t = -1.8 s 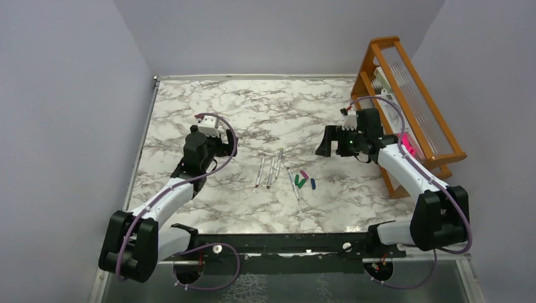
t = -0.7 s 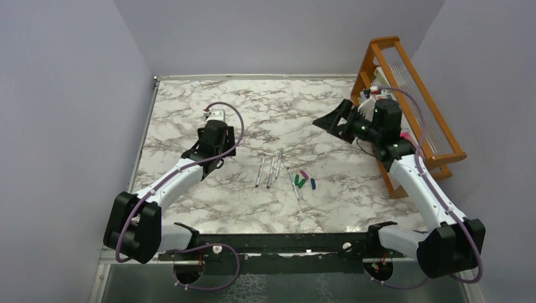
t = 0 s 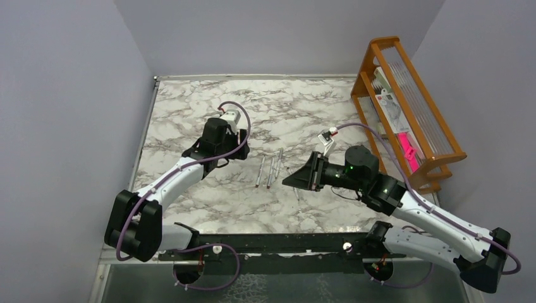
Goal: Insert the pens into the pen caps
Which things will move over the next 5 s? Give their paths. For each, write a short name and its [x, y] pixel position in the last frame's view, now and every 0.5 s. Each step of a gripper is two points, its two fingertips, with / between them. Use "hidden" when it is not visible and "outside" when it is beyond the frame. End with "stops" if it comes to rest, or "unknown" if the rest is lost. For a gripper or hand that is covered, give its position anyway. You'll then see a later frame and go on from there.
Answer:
white pen: [260, 172] [260, 172] [260, 172] [259, 171] [262, 169] [273, 164] [284, 159] [288, 156] [289, 154] stops
robot's left gripper: [236, 147]/[250, 150] [240, 166]/[253, 168] [247, 168]/[260, 171] [250, 174]/[263, 177] [257, 177]/[258, 177] [267, 165]/[267, 166] [286, 162]/[286, 162] [289, 162]/[289, 162] [290, 158]/[290, 158] [292, 156]/[293, 156] [293, 151]/[299, 155]
robot's right gripper: [284, 179]/[285, 179] [276, 150]/[285, 151] [300, 158]/[315, 163] [304, 159]/[319, 165] [305, 160]/[319, 165] [304, 152]/[318, 160] [289, 139]/[304, 145] [288, 135]/[302, 140] [290, 136]/[306, 142] [299, 135]/[300, 136] [294, 134]/[295, 135]

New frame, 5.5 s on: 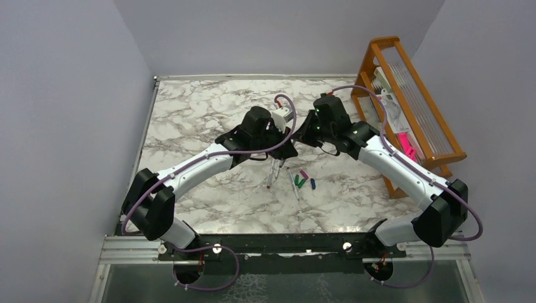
white pen: [288, 150] [271, 146] [267, 145] [265, 147] [264, 148] [263, 149] [270, 145] [288, 146] [298, 148] stops
blue pen cap: [313, 183] [313, 183] [313, 183] [313, 183] [313, 183] [313, 182] [308, 166] [305, 135] [304, 118] stops
robot's left gripper: [297, 153]/[298, 154] [284, 147]/[284, 148] [272, 149]/[273, 149] [271, 150]/[272, 150] [270, 150]/[271, 151] [268, 152]/[269, 152] [277, 150]/[278, 150] [297, 147]/[297, 147] [306, 153]/[307, 153] stops
robot's right gripper: [293, 138]/[294, 138] [297, 136]/[309, 139] [313, 167]/[323, 169] [309, 177]/[321, 178] [309, 182]/[319, 183] [312, 182]/[315, 182] [309, 166]/[310, 166] [308, 121]/[310, 122] [306, 114]/[307, 115] stops

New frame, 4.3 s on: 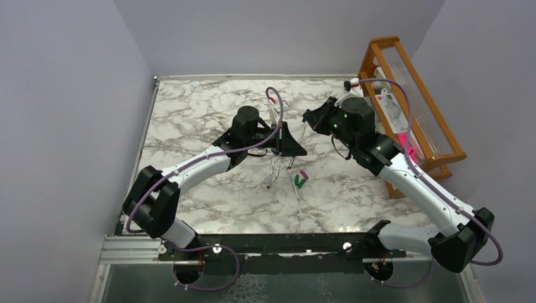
white pen: [297, 146] [298, 146] [298, 146] [298, 146] [299, 146] [300, 144] [303, 140] [306, 136] [305, 132] [293, 126] [263, 129]
robot's left gripper: [306, 153]/[307, 153] [306, 152]/[307, 153] [307, 152]/[307, 152] [307, 152]/[307, 152] [307, 152]/[307, 152] [309, 149]/[309, 150] [312, 143]/[312, 143] [316, 139]/[317, 139] [317, 138]/[317, 138] [302, 128]/[303, 129] [263, 136]/[264, 136]
robot's right gripper: [306, 114]/[308, 114] [308, 114]/[310, 114] [309, 118]/[310, 118] [309, 119]/[310, 119] [308, 121]/[309, 121] [307, 124]/[309, 124] [309, 123]/[310, 124] [313, 121]/[314, 121] [314, 120]/[316, 120] [305, 126]/[314, 128] [304, 137]/[312, 138]

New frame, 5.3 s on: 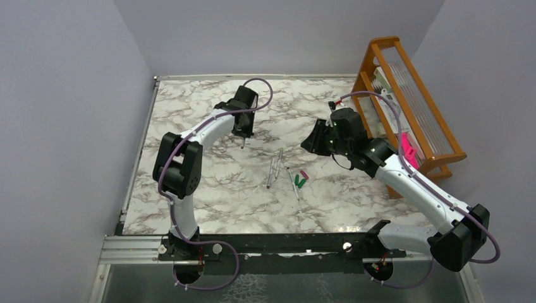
white pen: [271, 172] [271, 172] [271, 172] [271, 172] [271, 172] [271, 172] [271, 172] [271, 172] [271, 172] [273, 170] [279, 147]
robot's left gripper: [247, 137]/[248, 137] [243, 145]/[245, 145] [240, 141]/[244, 141] [243, 134]/[248, 134] [260, 142]/[261, 142] [258, 147]/[263, 147] [252, 147]/[256, 147] [245, 145]/[249, 145] [245, 145]/[249, 145] [246, 145]/[249, 144] [260, 130]/[266, 130]
robot's right gripper: [302, 144]/[308, 145] [302, 148]/[307, 149] [302, 149]/[307, 150] [300, 157]/[308, 158] [301, 168]/[303, 168] [283, 158]/[293, 158] [271, 166]/[277, 165] [268, 171]/[274, 170] [268, 173]/[274, 172] [271, 173]/[272, 172] [274, 153]/[275, 153]

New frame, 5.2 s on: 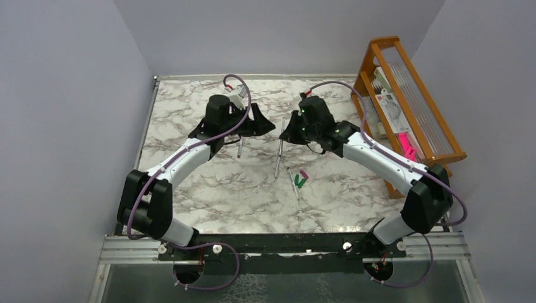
white pen: [281, 138] [286, 125] [286, 116] [282, 111] [281, 110] [282, 112] [283, 117] [282, 121] [282, 122] [282, 125] [282, 127]
robot's left gripper: [263, 126]/[275, 126] [274, 119]/[282, 121] [277, 119]/[282, 123] [284, 125]/[289, 128] [289, 126]/[290, 127] [290, 130]/[290, 131] [291, 130]/[291, 131] [291, 122]/[292, 124] [291, 121]/[292, 122] [291, 126]/[291, 126] [290, 127]/[291, 128]
robot's right gripper: [281, 138]/[283, 138] [286, 124]/[287, 125] [287, 114]/[288, 114] [280, 112]/[281, 112] [278, 111]/[282, 112] [278, 102]/[285, 103] [280, 102]/[281, 102] [280, 108]/[281, 108] [278, 110]/[281, 110] [312, 93]/[319, 94] [319, 156]/[321, 156]

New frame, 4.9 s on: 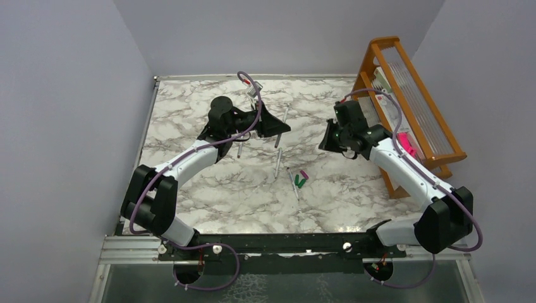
white pen: [282, 126] [281, 127] [281, 127] [280, 127] [280, 128] [279, 129] [279, 129] [282, 131] [288, 134] stops
green pen cap: [301, 182] [301, 182] [301, 182] [301, 182] [301, 182] [301, 184] [301, 177] [302, 133] [312, 107] [308, 101] [301, 105]
robot's left gripper: [290, 127]/[291, 128] [290, 128]/[290, 128] [289, 128]/[290, 128] [289, 128]/[289, 128] [288, 128]/[289, 129] [287, 129]/[288, 129] [287, 129]/[287, 129] [290, 130]/[291, 130] [296, 134]/[297, 134] stops
robot's right gripper: [320, 147]/[321, 147] [305, 172]/[319, 175] [303, 176]/[311, 178] [303, 178]/[310, 180] [301, 179]/[309, 181] [301, 179]/[304, 180] [302, 173]/[304, 173] [305, 127]/[307, 128] [314, 101]/[316, 102] [311, 92]/[313, 93] [303, 99]/[305, 99]

